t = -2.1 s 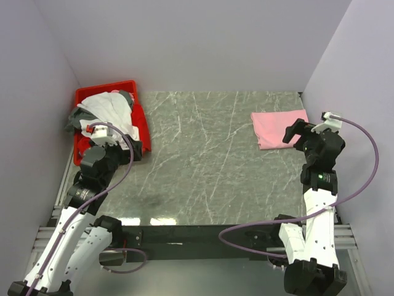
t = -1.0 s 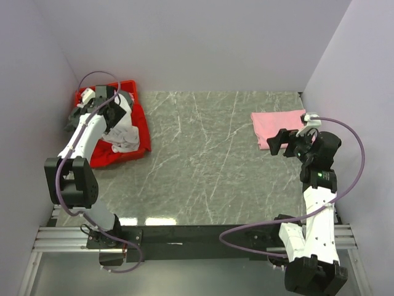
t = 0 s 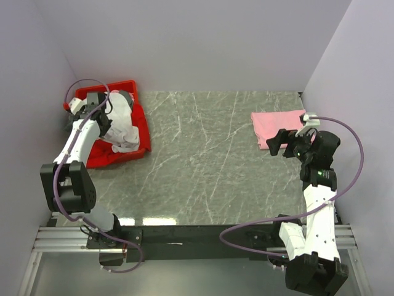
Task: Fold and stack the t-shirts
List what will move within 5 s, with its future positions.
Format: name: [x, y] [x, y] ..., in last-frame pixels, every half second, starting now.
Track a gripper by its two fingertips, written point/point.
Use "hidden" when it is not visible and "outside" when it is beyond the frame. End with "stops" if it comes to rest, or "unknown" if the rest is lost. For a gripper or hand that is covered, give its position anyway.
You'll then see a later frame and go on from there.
white t-shirt: [114, 121] [117, 116] [132, 101] [190, 134] [208, 166] [209, 171] stops
red bin of clothes: [111, 123] [111, 123] [111, 123] [111, 123] [111, 123] [111, 123] [110, 123] [106, 121] [99, 117] stops
robot's left gripper: [103, 131]/[103, 130] [99, 75]/[99, 75] [135, 27]/[135, 27] [188, 57]/[188, 57] [170, 118]/[186, 118] [142, 117]/[152, 115] [137, 125]/[144, 124] [135, 130]/[138, 131] [125, 129]/[128, 130] [114, 121]/[134, 123] [157, 110]/[169, 112]
robot's right gripper: [268, 140]/[287, 138] [268, 140]/[287, 138] [267, 140]/[287, 138] [268, 140]/[287, 138] [267, 140]/[286, 138] [266, 142]/[284, 139] [265, 142]/[284, 139] [265, 142]/[284, 139] [264, 143]/[282, 140] [258, 151]/[273, 143] [245, 165]/[254, 154]

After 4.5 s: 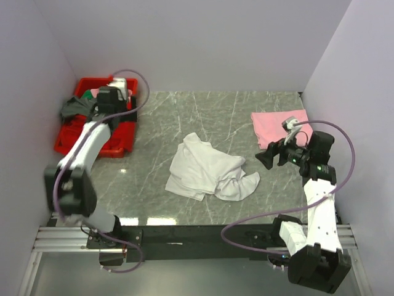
white t-shirt: [209, 171] [209, 171] [209, 171] [210, 169] [210, 167] [212, 169] [213, 171] [210, 152] [206, 128] [204, 147] [200, 175]
robot's left gripper: [112, 113]/[134, 114] [168, 115]/[179, 117] [183, 127]/[193, 128] [195, 137]/[195, 137] [174, 91]/[174, 91] [154, 80]/[154, 80] [151, 115]/[151, 115] [165, 132]/[165, 132] [156, 91]/[156, 91] [155, 149]/[157, 148] [147, 153]/[160, 147]
robot's right gripper: [255, 154]/[270, 145] [244, 164]/[252, 154] [238, 164]/[243, 155] [237, 163]/[239, 160] [249, 125]/[249, 125] [269, 103]/[269, 103] [258, 116]/[258, 116] [232, 125]/[232, 125] [247, 86]/[247, 86] [232, 150]/[234, 145] [246, 163]/[252, 154]

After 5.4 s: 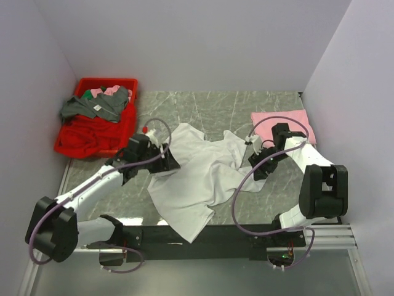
white t-shirt: [200, 175] [201, 177] [202, 181] [207, 188] [207, 188] [207, 188] [207, 188] [204, 189] [198, 190] stops
robot's left gripper: [168, 168]/[179, 166] [187, 209]/[200, 212] [203, 216]/[203, 216] [176, 236]/[181, 239] [167, 153]/[180, 151] [170, 131]/[179, 129] [174, 136]/[177, 136] [166, 137]/[166, 137] [153, 135]/[153, 135] stops
robot's right gripper: [254, 179]/[260, 172] [260, 179]/[266, 173] [268, 182]/[268, 182] [292, 203]/[293, 203] [260, 168]/[268, 160] [242, 146]/[252, 143] [241, 147]/[245, 146] [241, 136]/[241, 136] [193, 175]/[198, 165] [206, 156]/[209, 145] [197, 160]/[191, 147]

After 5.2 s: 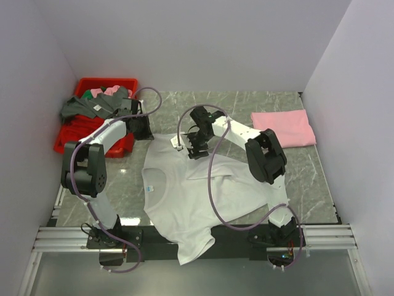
white t-shirt: [198, 191] [198, 191] [198, 190] [201, 185] [201, 178] [198, 172] stops
robot's left gripper: [154, 138]/[154, 138] [154, 138]/[154, 138] [153, 138]/[153, 138] [153, 131]/[153, 131] [149, 123]/[149, 123] [147, 117]/[147, 117] [153, 122]/[153, 122] [166, 158]/[177, 160] [163, 145]/[172, 145] [169, 153]/[176, 153] [171, 149]/[175, 149]
robot's right gripper: [195, 159]/[189, 148] [192, 156]/[189, 152] [194, 151]/[194, 151] [231, 125]/[231, 125] [245, 121]/[245, 121] [246, 119]/[246, 119] [242, 120]/[242, 120] [241, 125]/[241, 125] stops

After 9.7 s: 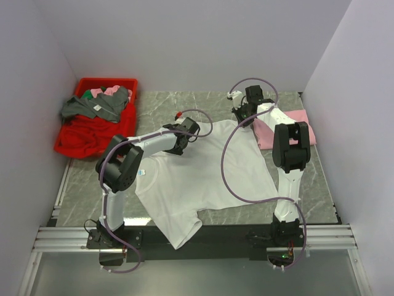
white t-shirt: [199, 174] [199, 174] [195, 165] [191, 100] [211, 101] [211, 165] [200, 169] [198, 166] stops
robot's left gripper: [166, 150]/[173, 152] [169, 151]/[169, 151] [139, 108]/[139, 108] [95, 67]/[95, 67] [29, 56]/[29, 56] [131, 87]/[131, 87] [160, 118]/[160, 118] [155, 111]/[155, 111] [156, 110]/[156, 110] [153, 102]/[153, 102] [152, 109]/[152, 109]
robot's right gripper: [239, 125]/[239, 125] [239, 125]/[239, 125] [244, 103]/[244, 103] [290, 46]/[290, 46] [380, 37]/[380, 37] [278, 85]/[278, 85] [244, 117]/[244, 117] [242, 110]/[242, 110] [241, 109]/[241, 109] [243, 106]/[243, 106] [243, 110]/[243, 110]

